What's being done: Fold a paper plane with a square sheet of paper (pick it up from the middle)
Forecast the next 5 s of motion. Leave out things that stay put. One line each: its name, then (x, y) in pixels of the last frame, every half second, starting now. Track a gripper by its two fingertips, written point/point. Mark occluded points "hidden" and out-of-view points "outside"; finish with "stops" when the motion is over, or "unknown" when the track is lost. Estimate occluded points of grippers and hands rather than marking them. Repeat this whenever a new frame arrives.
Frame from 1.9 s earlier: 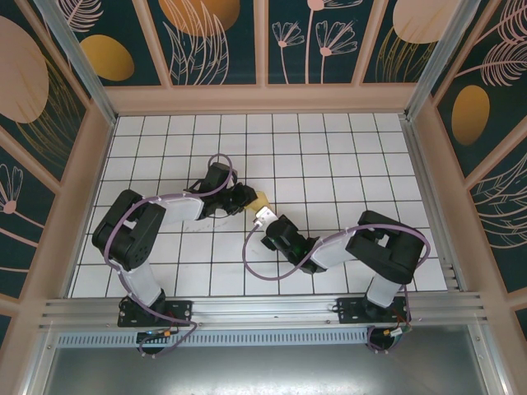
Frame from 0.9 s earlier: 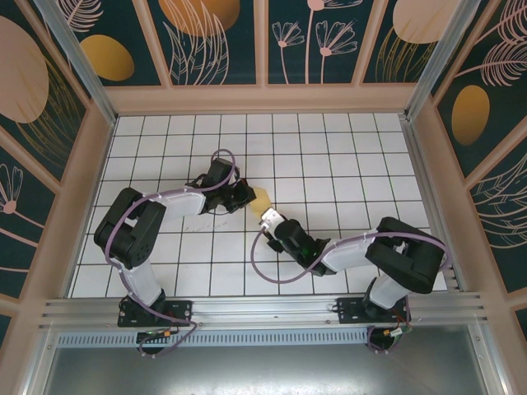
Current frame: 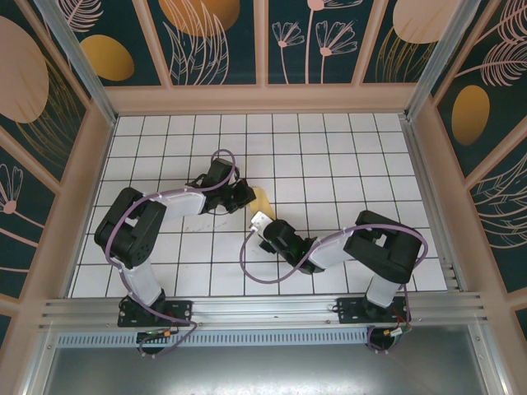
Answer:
robot's left gripper: (254, 198)/(254, 198) (253, 198)/(254, 198) (235, 191)/(245, 184) (227, 190)/(237, 183) (229, 195)/(242, 186) (240, 204)/(250, 192) (245, 202)/(250, 195) (247, 200)/(247, 199) stops
robot's right gripper: (264, 226)/(267, 223) (266, 222)/(266, 222) (266, 214)/(266, 214) (264, 217)/(265, 217) (267, 216)/(267, 216) (263, 219)/(263, 219) (259, 223)/(259, 222) stops

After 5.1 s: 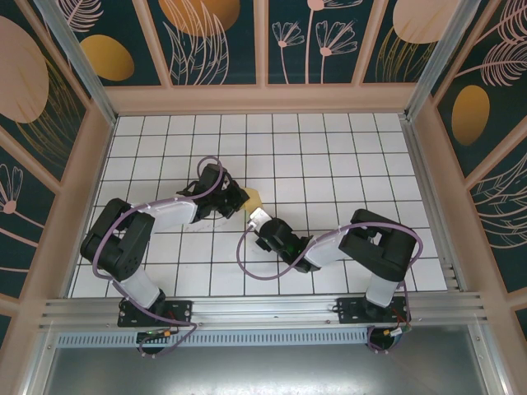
yellow folded paper: (254, 204) (254, 204) (254, 204) (252, 204) (248, 206) (250, 212) (254, 213) (257, 212) stops
robot's left gripper: (247, 199)/(248, 199) (247, 200)/(248, 199) (248, 200)/(248, 199) (247, 200)/(248, 199) (223, 198)/(237, 184) (222, 197)/(235, 186) (233, 197)/(243, 189) (243, 200)/(252, 193) (257, 204)/(266, 198) (257, 208)/(267, 201) (258, 212)/(267, 205)

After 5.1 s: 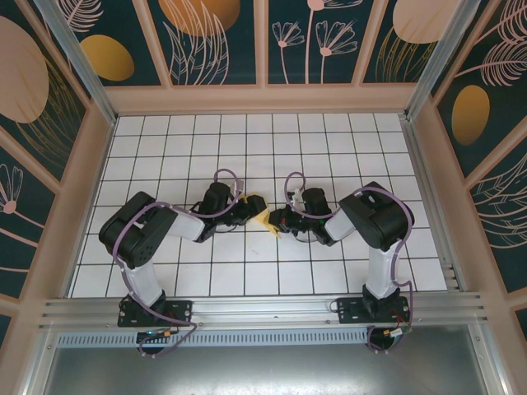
robot's right gripper: (266, 220)/(266, 220) (265, 220)/(265, 220) (265, 220)/(265, 220) (266, 219)/(268, 220) (270, 222)/(271, 222) (273, 224)/(275, 225) (274, 226)/(275, 226) (279, 222)/(281, 222) (266, 219)/(266, 219) (267, 225)/(267, 225) (270, 228)/(270, 228)

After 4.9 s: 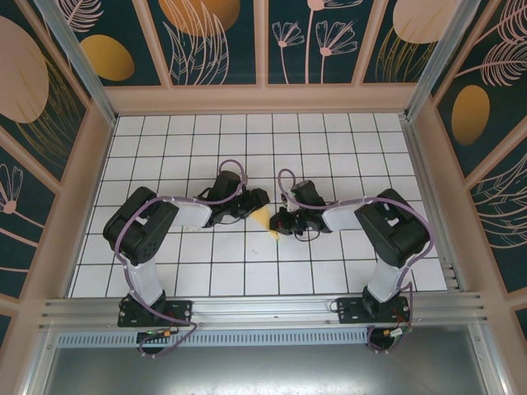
robot's right gripper: (269, 228)/(269, 228) (271, 229)/(271, 229) (276, 233)/(276, 233) (269, 222)/(269, 222) (271, 233)/(271, 233) (274, 237)/(274, 237) (263, 222)/(263, 222) (269, 234)/(269, 234) (273, 238)/(273, 238) (265, 225)/(265, 225) (265, 227)/(265, 227)

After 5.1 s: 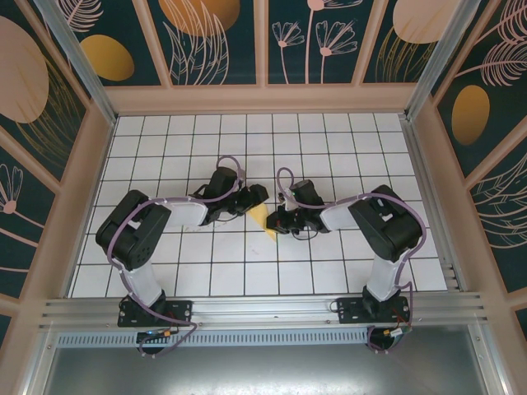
yellow folded paper: (258, 212) (257, 212) (254, 212) (243, 209) (240, 208) (240, 208) (238, 208) stops
robot's left gripper: (256, 204)/(267, 196) (259, 199)/(272, 191) (251, 202)/(263, 194) (235, 198)/(246, 190) (236, 198)/(247, 190) (236, 198)/(247, 191) (233, 198)/(245, 191) (215, 197)/(226, 188) (201, 191)/(212, 181) (225, 199)/(235, 191) (226, 196)/(237, 188)
robot's right gripper: (265, 227)/(265, 227) (265, 227)/(265, 227) (265, 227)/(265, 227) (265, 227)/(265, 227) (250, 210)/(250, 210) (247, 217)/(247, 217) stops

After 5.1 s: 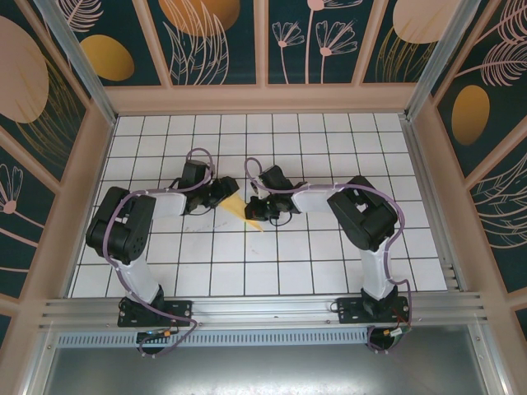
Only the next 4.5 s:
yellow folded paper: (236, 207) (233, 206) (232, 205) (232, 206) (234, 207) (235, 208) (236, 209) (236, 209) (253, 211) (253, 211)
robot's left gripper: (225, 196)/(236, 188) (220, 196)/(230, 186) (211, 192)/(221, 182) (210, 181)/(219, 172) (232, 201)/(239, 195) (232, 201)/(240, 195) (233, 201)/(240, 195) (234, 201)/(241, 195) (252, 199)/(265, 196) (243, 189)/(261, 189)
robot's right gripper: (247, 218)/(247, 218) (245, 218)/(245, 218) (244, 218)/(244, 218) (244, 218)/(244, 218) (243, 218)/(244, 218) (239, 221)/(239, 221) (249, 232)/(249, 232) (262, 240)/(262, 240) (292, 218)/(294, 219) (291, 206)/(298, 209)

